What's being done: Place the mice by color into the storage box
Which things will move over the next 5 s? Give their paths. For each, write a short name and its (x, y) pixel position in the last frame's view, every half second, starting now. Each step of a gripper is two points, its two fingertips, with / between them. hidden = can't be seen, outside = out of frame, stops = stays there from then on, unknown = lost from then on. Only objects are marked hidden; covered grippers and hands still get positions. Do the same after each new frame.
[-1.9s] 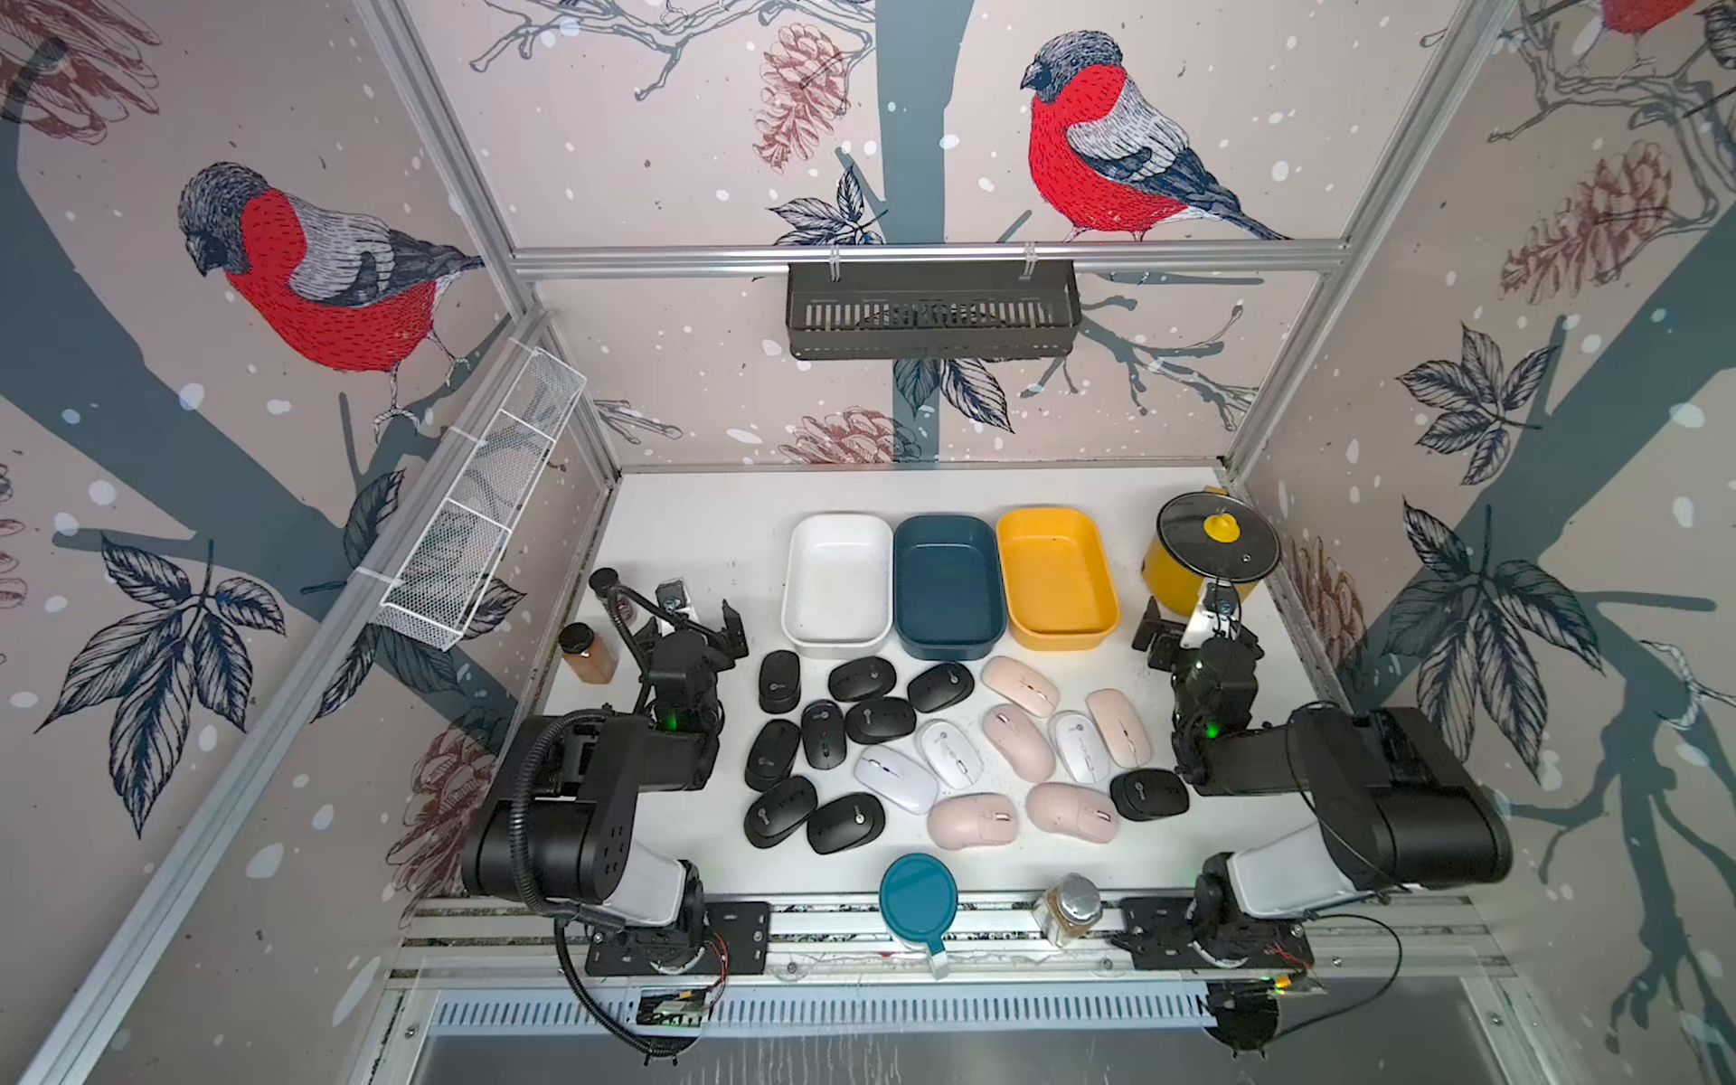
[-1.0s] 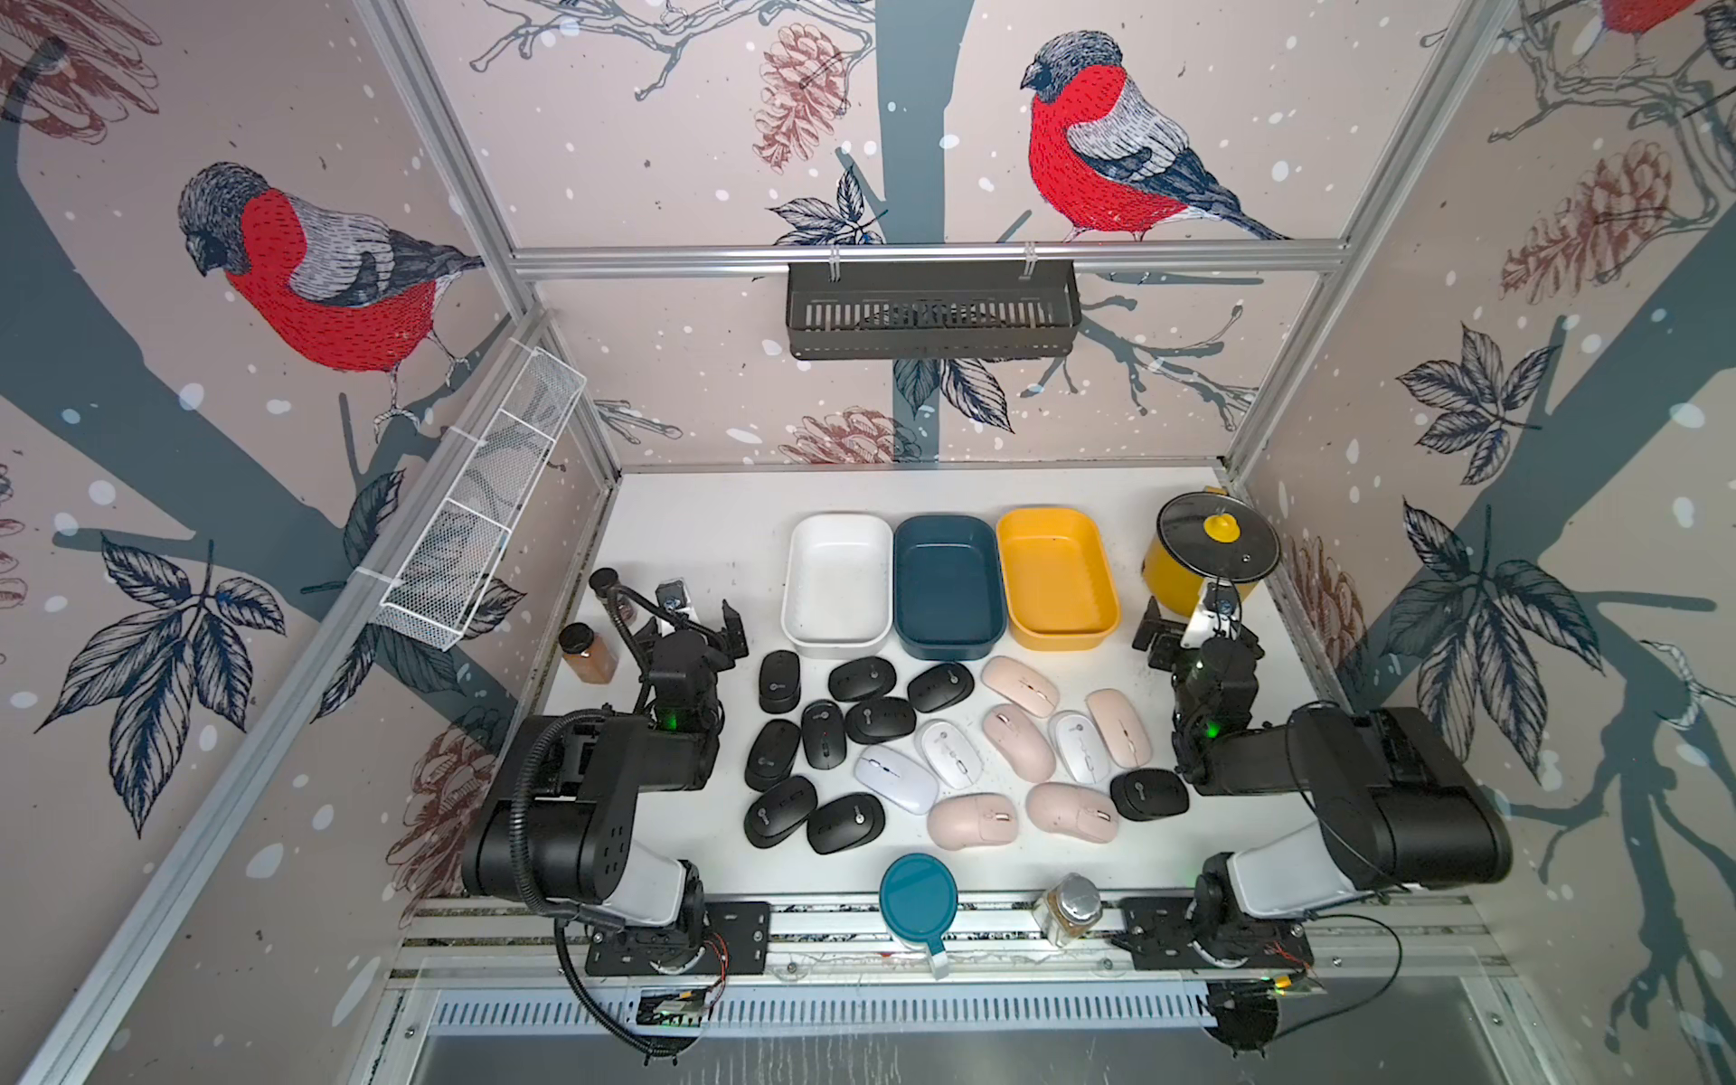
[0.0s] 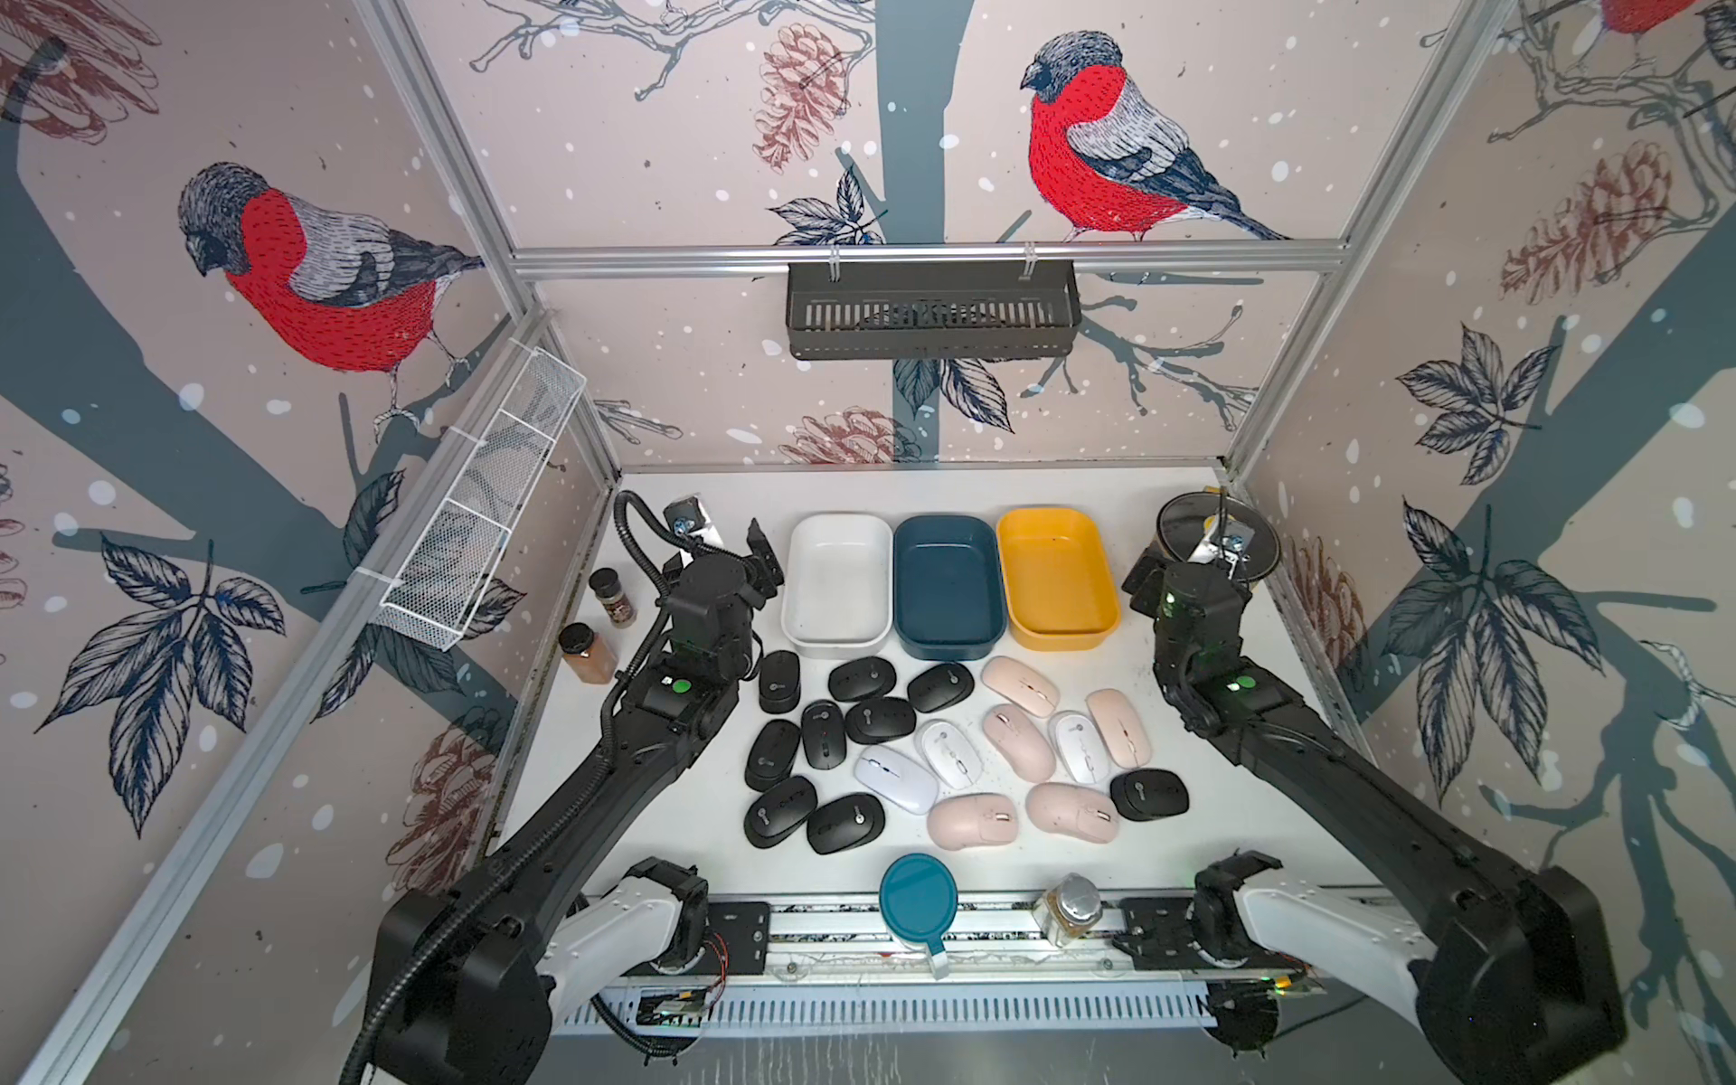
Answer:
black computer mouse: (1147, 792) (1147, 792) (1147, 792) (1147, 792) (1147, 792) (1147, 792) (1147, 792) (1147, 803) (1137, 778) (1109, 736) (1075, 690)
robot's left gripper: (696, 540)/(752, 523) (728, 557)/(786, 552) (734, 570)/(792, 567) (732, 571)/(790, 568) (728, 572)/(787, 568) (722, 574)/(781, 569) stops
robot's right gripper: (1155, 545)/(1216, 571) (1115, 637)/(1169, 670) (1120, 724)/(1160, 776) (1120, 759)/(1151, 817) (1140, 764)/(1170, 823) (1135, 769)/(1166, 825) (1132, 775)/(1167, 829) (1135, 789)/(1165, 828) (1126, 762)/(1155, 801) (1117, 738)/(1149, 773) (1063, 677)/(1101, 700)

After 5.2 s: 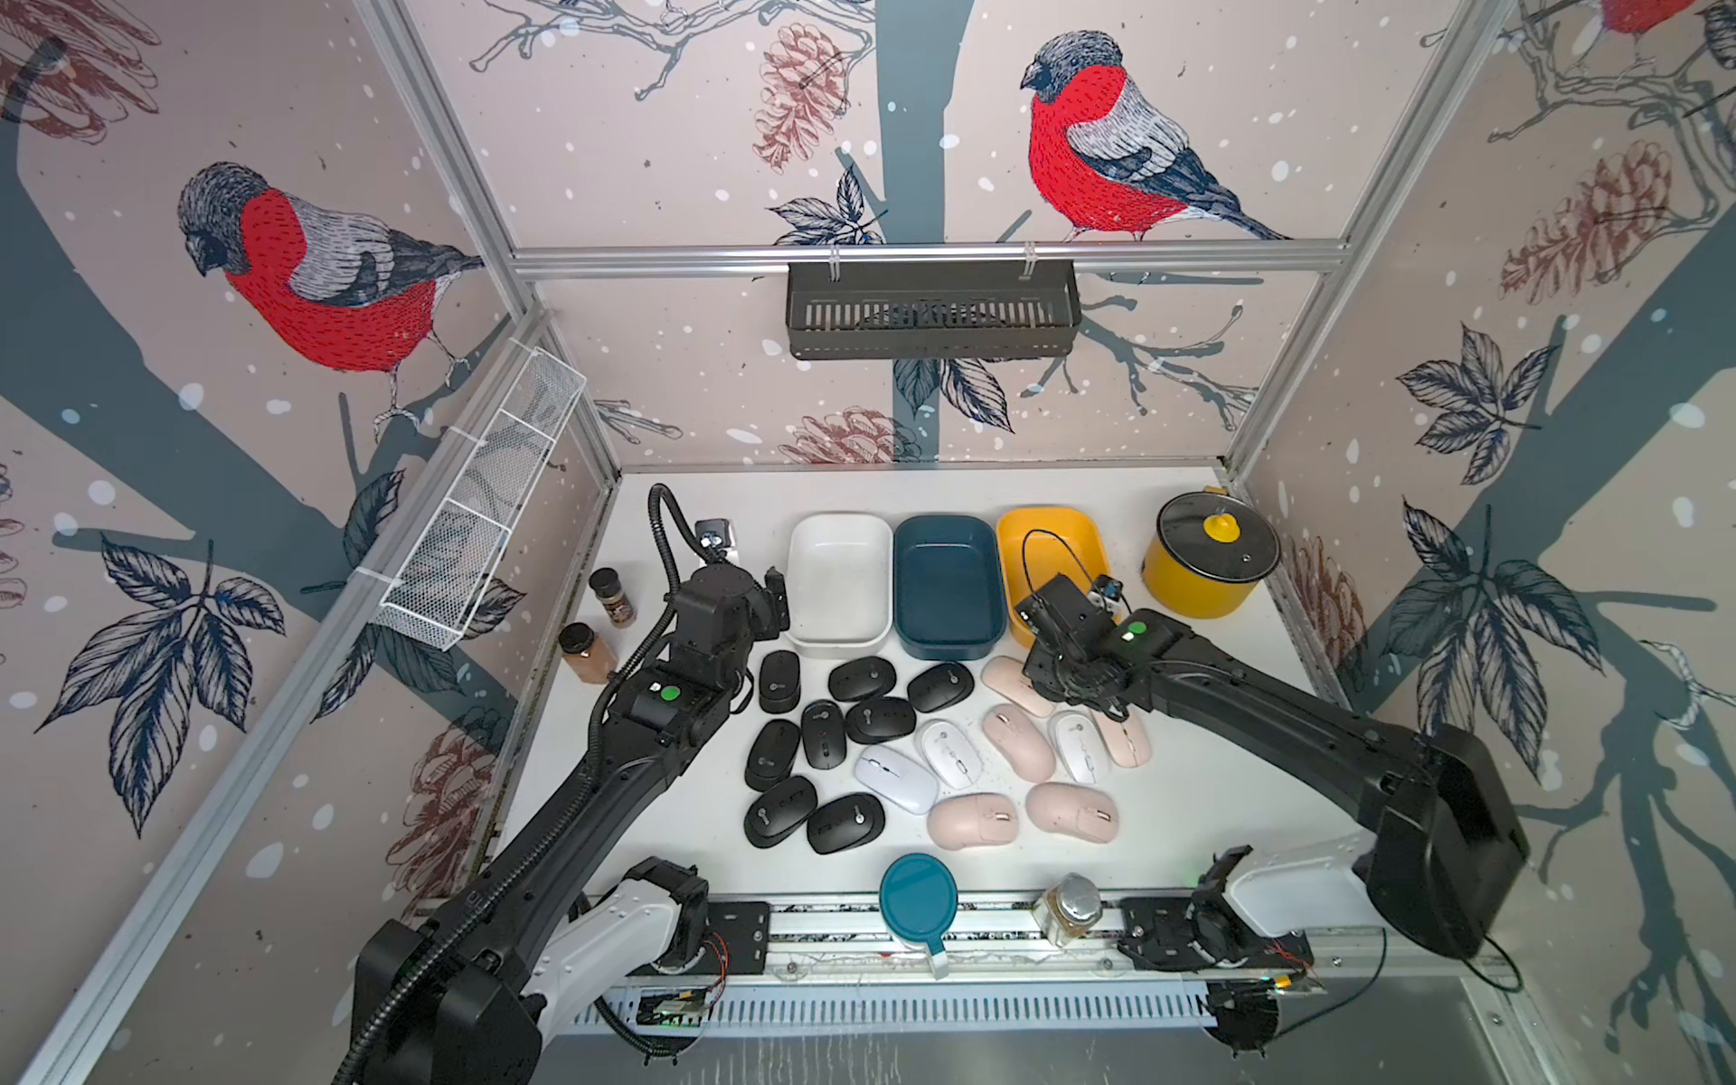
black computer mouse: (1050, 665) (997, 616) (946, 595) (895, 593) (855, 593) stops
robot's left gripper: (711, 577)/(772, 571) (703, 568)/(764, 562) (685, 565)/(749, 558) (668, 576)/(732, 565) (671, 576)/(735, 565) (671, 576)/(736, 566) (671, 577)/(735, 566) (677, 578)/(739, 569) (727, 553)/(786, 552) (765, 551)/(821, 555) (763, 562)/(819, 567)
robot's right gripper: (1039, 658)/(1078, 677) (975, 606)/(1014, 612) (903, 583)/(941, 581) (846, 585)/(883, 580) (841, 594)/(878, 589) (845, 598)/(882, 594) (840, 593)/(883, 590) (852, 558)/(897, 556) (1008, 597)/(1054, 601) (1054, 680)/(1101, 684) (1056, 725)/(1104, 730)

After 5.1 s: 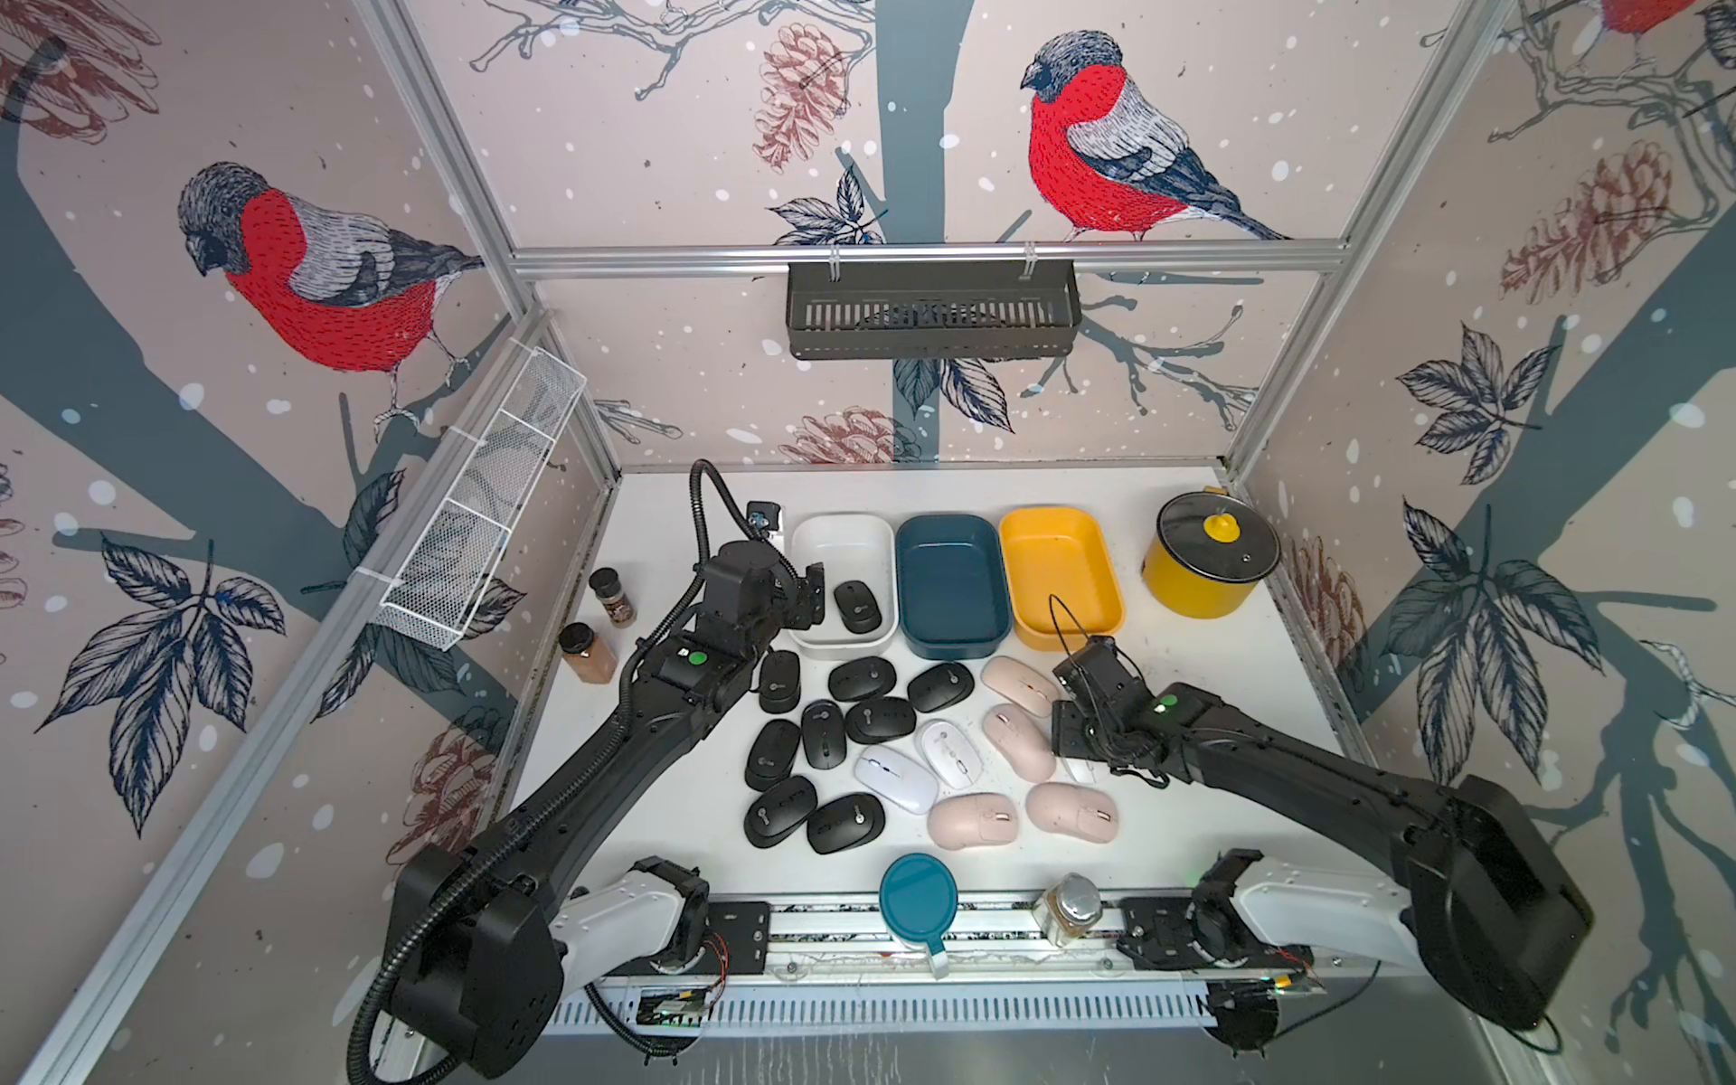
white computer mouse: (1080, 746) (1080, 746) (1079, 745) (1072, 742) (1069, 741) (1068, 734) (1063, 695) (1033, 644) (995, 602) (966, 592) (945, 590)
robot's right gripper: (1056, 729)/(1104, 734) (1054, 737)/(1102, 742) (1051, 735)/(1098, 741) (1046, 734)/(1094, 740) (1049, 729)/(1091, 734) (1047, 735)/(1092, 739) (1040, 685)/(1082, 692) (1010, 617)/(1051, 621) (970, 592)/(1009, 595) (942, 588)/(980, 590) (919, 581)/(955, 583)

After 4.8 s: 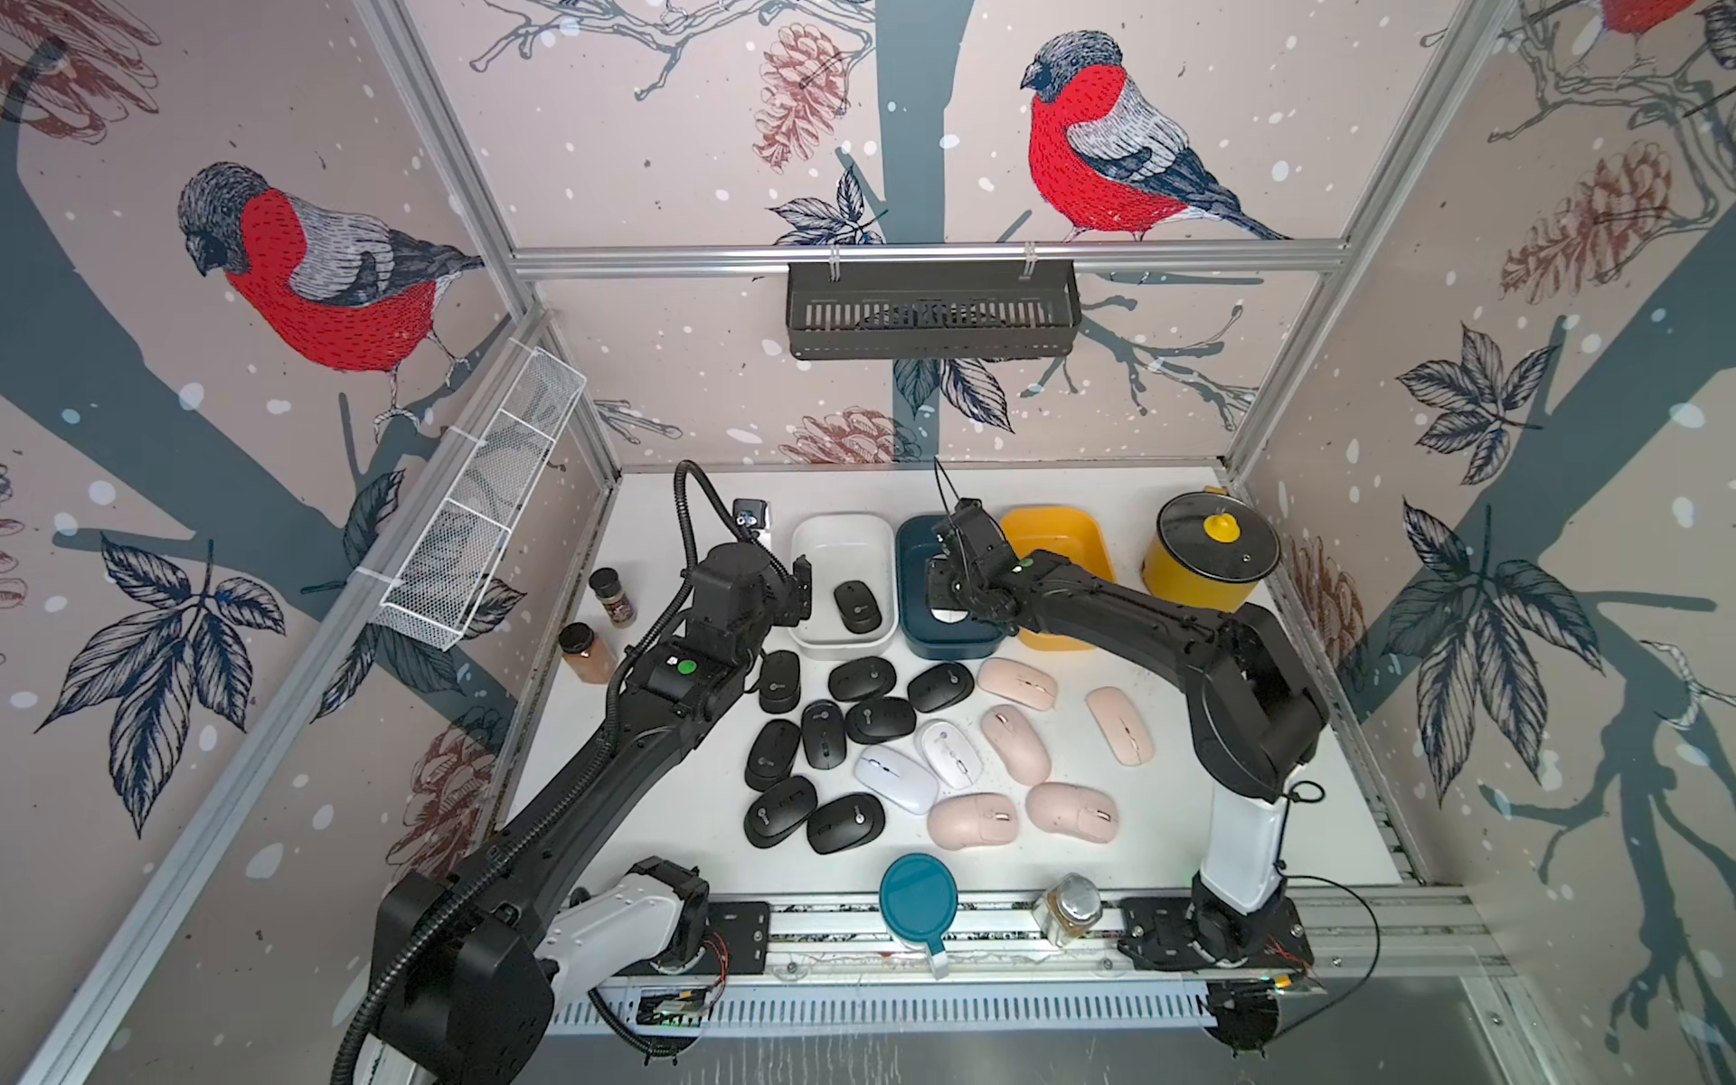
robot's left gripper: (743, 555)/(802, 559) (744, 556)/(802, 560) (744, 557)/(802, 561) (745, 558)/(803, 563) (745, 555)/(803, 559) (757, 505)/(816, 508) (760, 518)/(818, 522) stops
robot's right gripper: (926, 581)/(962, 584) (916, 586)/(951, 588) (912, 590)/(947, 592) (909, 593)/(945, 595) (908, 569)/(949, 572) (930, 609)/(973, 603) (922, 704)/(964, 685) (923, 745)/(963, 720) stops

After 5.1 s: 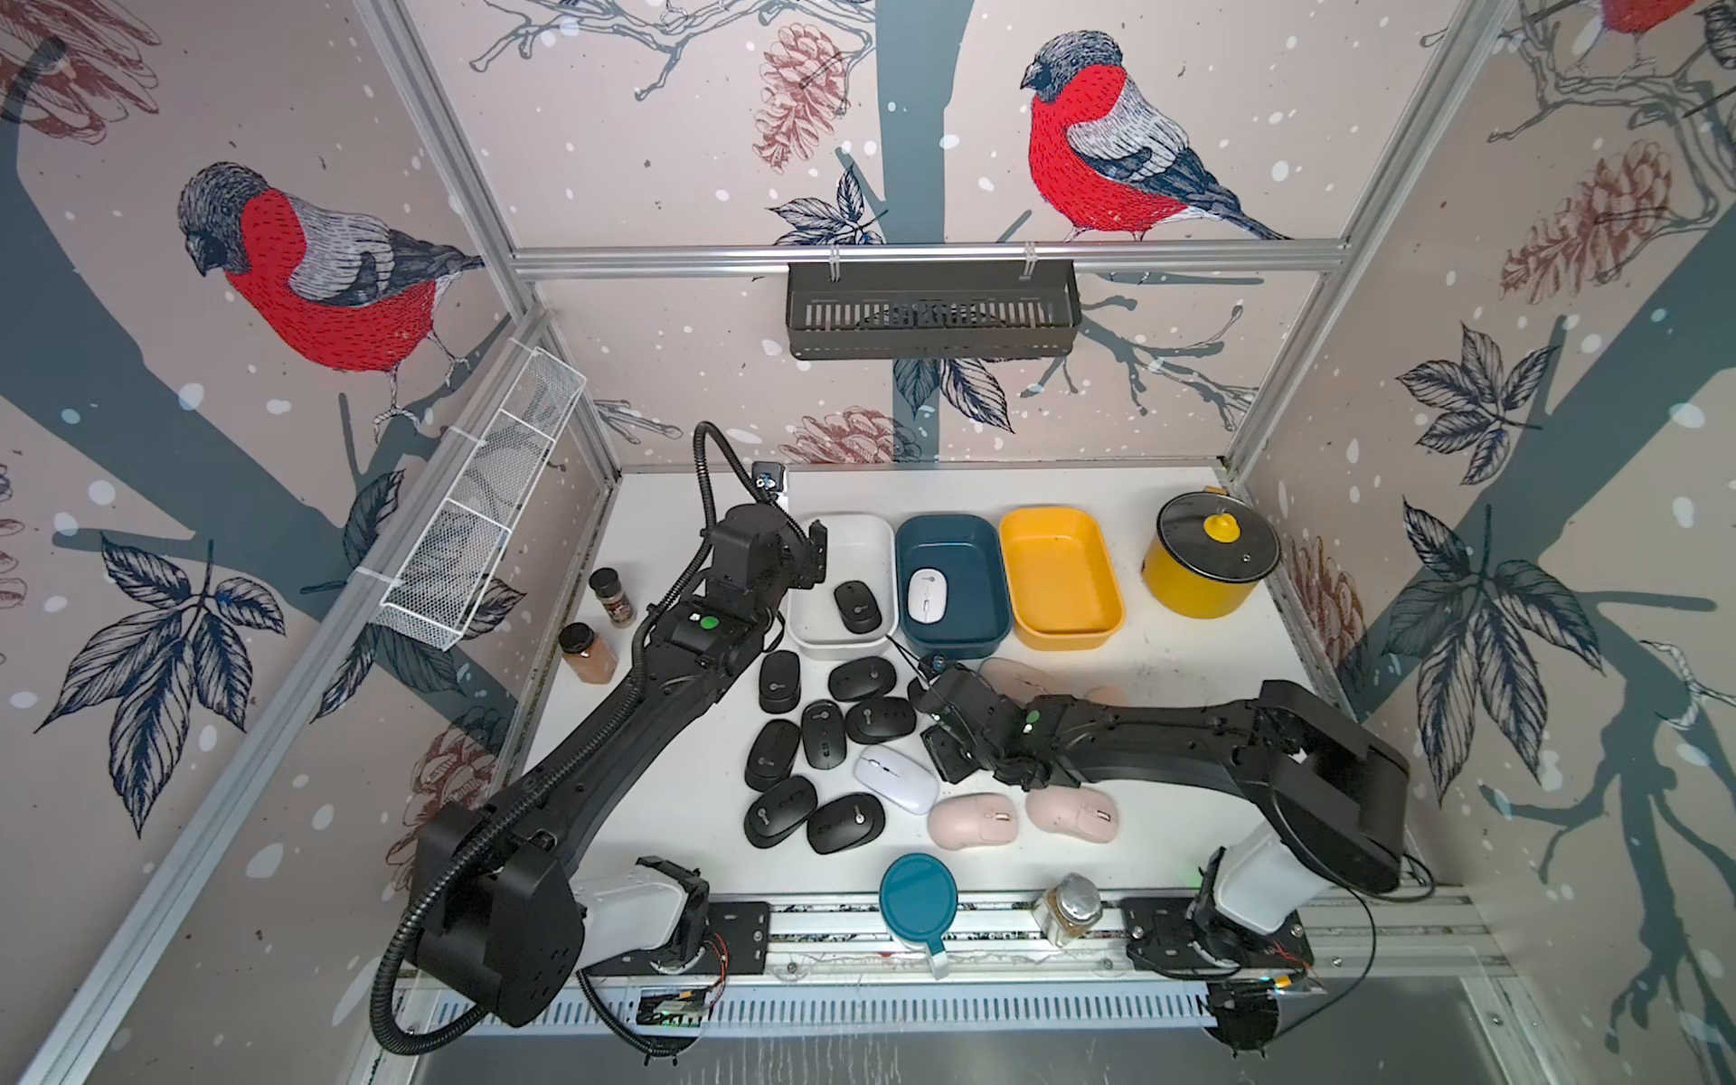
white computer mouse: (949, 746) (952, 713) (971, 632) (976, 588) (970, 580) (967, 582) stops
robot's left gripper: (758, 519)/(816, 524) (758, 519)/(816, 524) (769, 525)/(827, 531) (778, 547)/(834, 557) (778, 546)/(835, 555) (774, 546)/(831, 554) (763, 555)/(821, 562) stops
robot's right gripper: (928, 744)/(961, 723) (929, 715)/(965, 698) (954, 629)/(992, 624) (957, 574)/(995, 574) (948, 568)/(984, 571) (946, 571)/(982, 574) (944, 572)/(980, 575) (946, 579)/(981, 582) (950, 582)/(985, 586) (946, 580)/(984, 585) (927, 555)/(969, 558)

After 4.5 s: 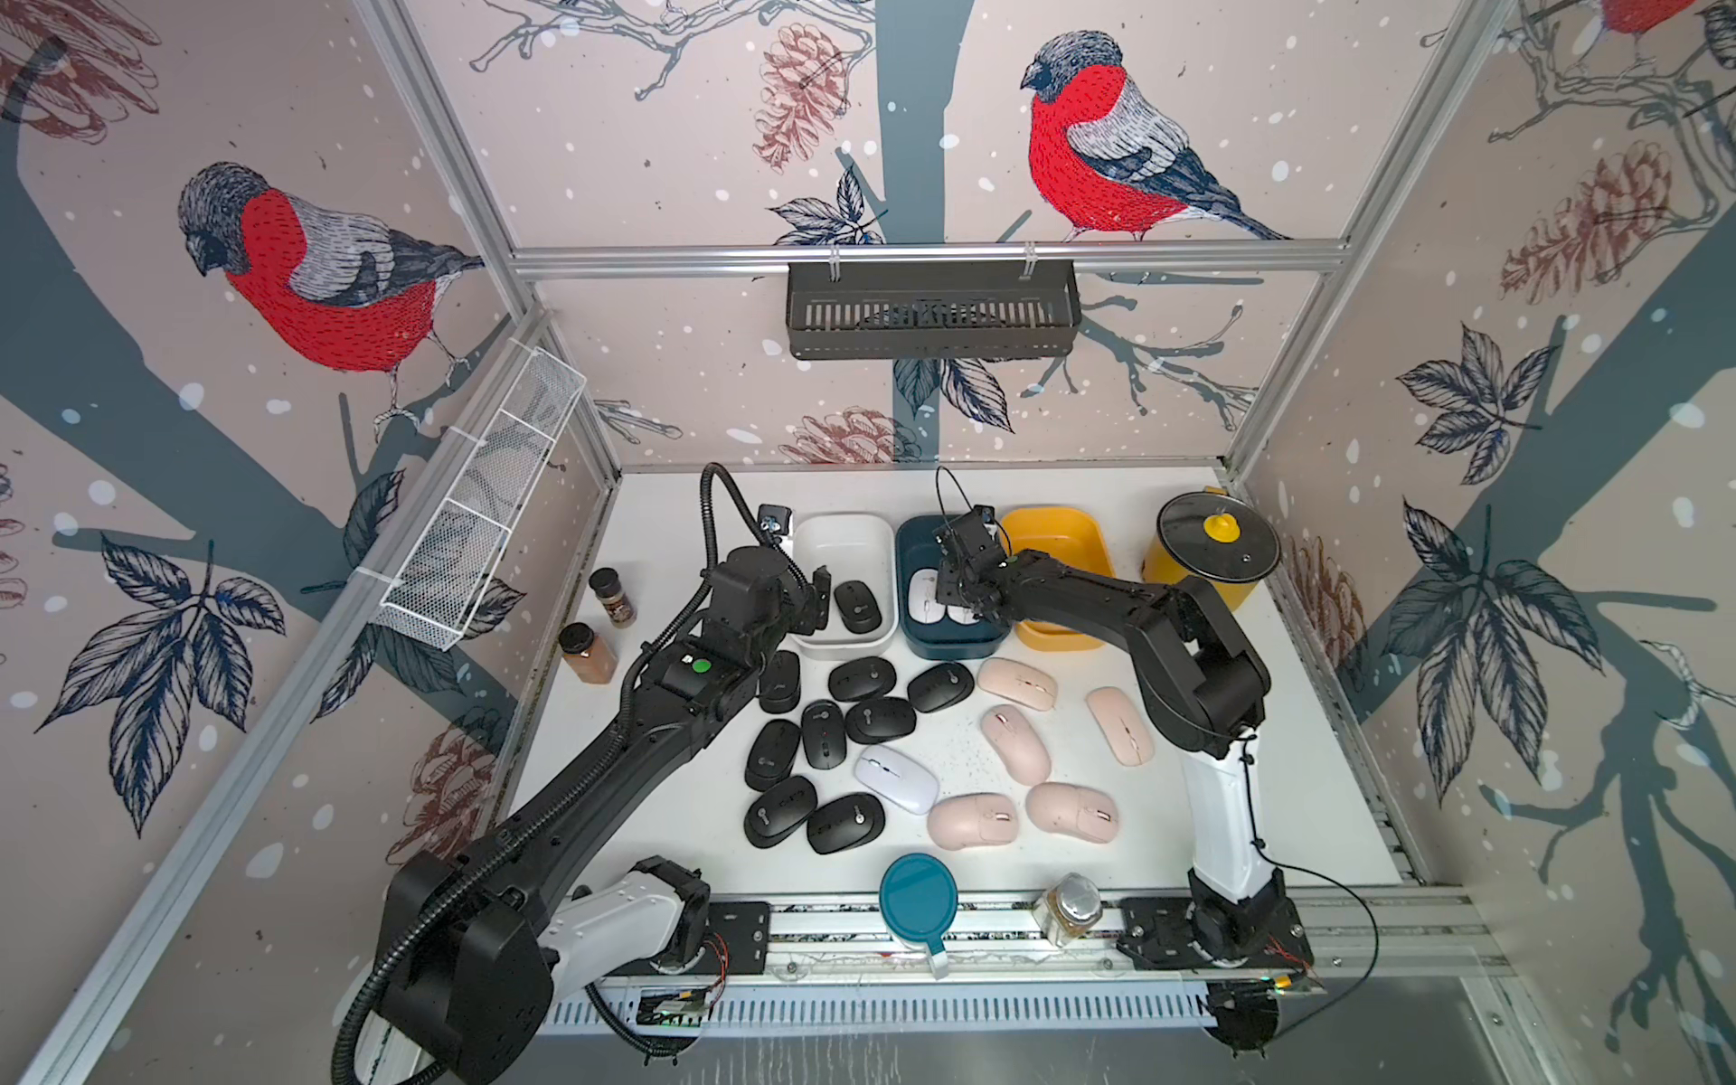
white computer mouse: (895, 778) (895, 778) (895, 778) (895, 778) (895, 778) (895, 778) (895, 776) (896, 756) (918, 692) (951, 613) hidden
robot's right gripper: (946, 580)/(984, 585) (927, 555)/(969, 558) (911, 624)/(950, 606) (889, 732)/(921, 697) (877, 784)/(905, 743) (878, 798)/(905, 756) (879, 792)/(901, 758) (878, 775)/(901, 741) (904, 698)/(935, 678) (935, 613)/(971, 606) (940, 580)/(977, 580)

